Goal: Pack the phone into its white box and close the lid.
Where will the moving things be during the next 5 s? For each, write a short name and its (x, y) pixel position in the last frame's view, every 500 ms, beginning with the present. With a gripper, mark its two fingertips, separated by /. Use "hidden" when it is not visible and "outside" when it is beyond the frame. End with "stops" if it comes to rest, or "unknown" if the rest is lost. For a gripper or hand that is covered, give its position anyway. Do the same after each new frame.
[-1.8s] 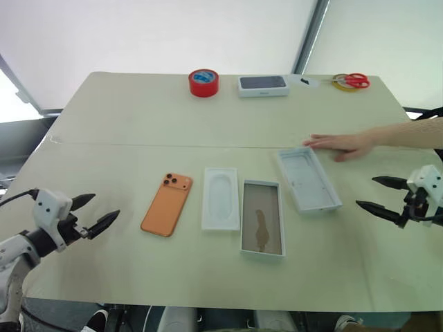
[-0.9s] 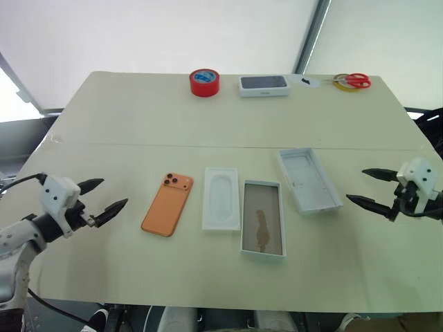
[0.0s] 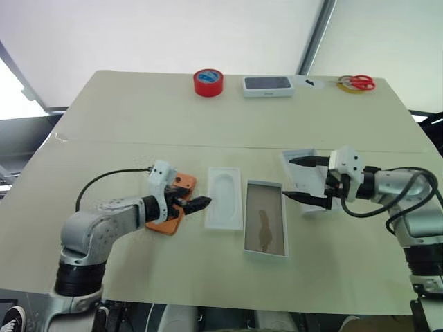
white insert tray: (221, 199) (221, 199) (226, 198) (223, 189) (218, 168) (227, 156) (237, 162) (244, 174) (244, 180) stops
white box base with brown interior: (263, 219) (263, 219) (270, 220) (275, 221) (270, 211) (255, 191) (246, 182) (246, 182) (244, 181) stops
left gripper: (192, 190)/(212, 199) (224, 189)/(230, 188) (218, 193)/(222, 192) (208, 188)/(212, 187) (203, 170)/(206, 168) (211, 160)/(214, 158) (221, 165)/(224, 163) (231, 172)/(234, 169) (213, 169)/(223, 171) (174, 169)/(190, 176) (150, 178)/(166, 181)
right gripper: (289, 161)/(282, 192) (290, 160)/(283, 192) (288, 163)/(281, 195) (275, 195)/(274, 231) (266, 231)/(267, 250) (253, 218)/(252, 224) (267, 191)/(265, 207) (281, 176)/(276, 197) (257, 170)/(255, 180) (238, 184)/(238, 187) (228, 174)/(228, 176)

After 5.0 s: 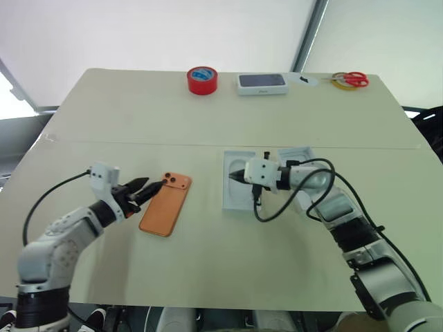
orange phone: (167, 204) (167, 204) (170, 204) (173, 202) (172, 203) (169, 208) (168, 209) (168, 209) (167, 203) (171, 201) (173, 193)
white box base with brown interior: (243, 181) (243, 181) (245, 189) stops
left gripper: (150, 178)/(166, 181) (147, 205)/(152, 204) (160, 201)/(166, 199) (166, 198)/(173, 196) (176, 202)/(186, 200) (175, 203)/(182, 200) (172, 204)/(176, 202) (172, 204)/(176, 202) (170, 199)/(174, 196) (174, 196)/(178, 194) (176, 190)/(180, 187)
right gripper: (228, 174)/(228, 176) (199, 201)/(199, 203) (191, 202)/(191, 206) (190, 202)/(190, 206) (189, 201)/(189, 205) (188, 201)/(188, 204) (188, 201)/(188, 203) (191, 189)/(191, 191) (217, 190)/(216, 210) (233, 209)/(234, 224) (231, 207)/(231, 226)

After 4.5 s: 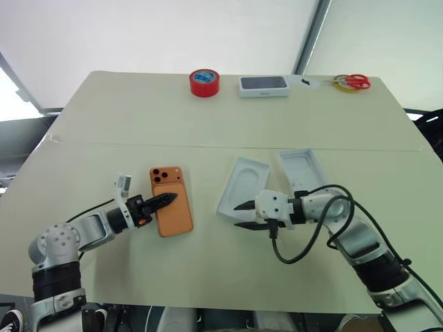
orange phone: (171, 201) (173, 193) (174, 186) (176, 181) (177, 182) (192, 173) (202, 168) (211, 169) (216, 173) stops
white insert tray: (245, 188) (242, 187) (239, 187) (236, 186) (230, 186) (223, 179) (219, 177) (218, 177) (218, 177) hidden hidden
white box base with brown interior: (245, 190) (242, 189) (239, 189) (236, 188) (230, 188) (223, 181) (219, 179) stops
left gripper: (174, 196)/(178, 194) (176, 190)/(180, 187) (178, 183)/(181, 181) (180, 177)/(183, 175) (181, 178)/(185, 176) (195, 169)/(199, 167) (205, 165)/(209, 163) (215, 165)/(220, 163) (222, 168)/(229, 166) (214, 166)/(222, 164) (199, 166)/(205, 164)
right gripper: (233, 209)/(234, 224) (231, 207)/(231, 226) (228, 206)/(229, 229) (227, 208)/(227, 229) (227, 213)/(226, 221) (217, 205)/(217, 209) (232, 189)/(229, 204) (245, 178)/(240, 201) (246, 176)/(241, 199) (244, 174)/(239, 197) (243, 175)/(240, 191)

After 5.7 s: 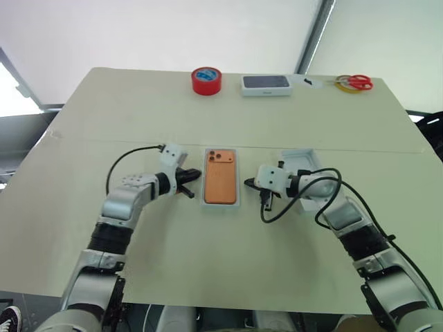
orange phone: (220, 176) (264, 185) (276, 196) (270, 192) stops
white box base with brown interior: (221, 178) (264, 187) (277, 198) (271, 194) stops
white box lid with orange phone picture: (309, 180) (320, 183) (323, 183) (321, 179) (325, 178) (329, 177) (327, 176) (324, 175) (323, 172) (274, 122) (237, 173)
left gripper: (199, 175)/(202, 172) (243, 180)/(246, 178) (253, 194)/(255, 192) (240, 181)/(243, 179) (233, 178)/(237, 176) (205, 167)/(219, 188) (201, 166)/(213, 199) (196, 169)/(210, 201) (197, 172)/(210, 201) (202, 178)/(205, 179) (204, 166)/(206, 167)
right gripper: (244, 181)/(244, 183) (282, 190)/(282, 193) (294, 196)/(295, 199) (287, 177)/(287, 179) (287, 168)/(287, 171) (302, 175)/(298, 175) (301, 184)/(297, 185) (294, 183)/(290, 185) (301, 175)/(298, 176) (264, 130)/(261, 131) (234, 178)/(231, 178)

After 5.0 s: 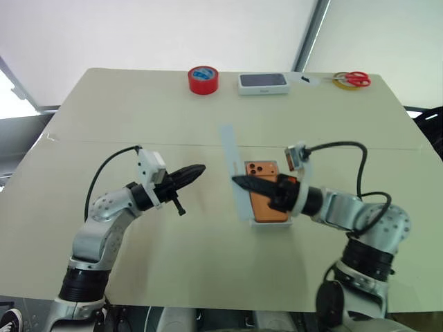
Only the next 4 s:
white box lid with orange phone picture: (237, 173) (242, 182) (246, 190) (259, 196) (264, 196) (278, 191) (276, 191) (273, 192) (273, 195)
left gripper: (204, 166)/(206, 167) (220, 170)/(222, 172) (235, 175)/(238, 176) (240, 193)/(243, 194) (237, 196)/(239, 197) (252, 183)/(255, 185) (248, 181)/(251, 183) (244, 177)/(247, 178) (252, 173)/(255, 174)
right gripper: (234, 178)/(231, 178) (241, 176)/(238, 177) (247, 174)/(244, 175) (293, 156)/(290, 158) (286, 174)/(284, 176) (295, 177)/(294, 179) (291, 173)/(290, 175) (291, 169)/(291, 172) (280, 191)/(279, 193)

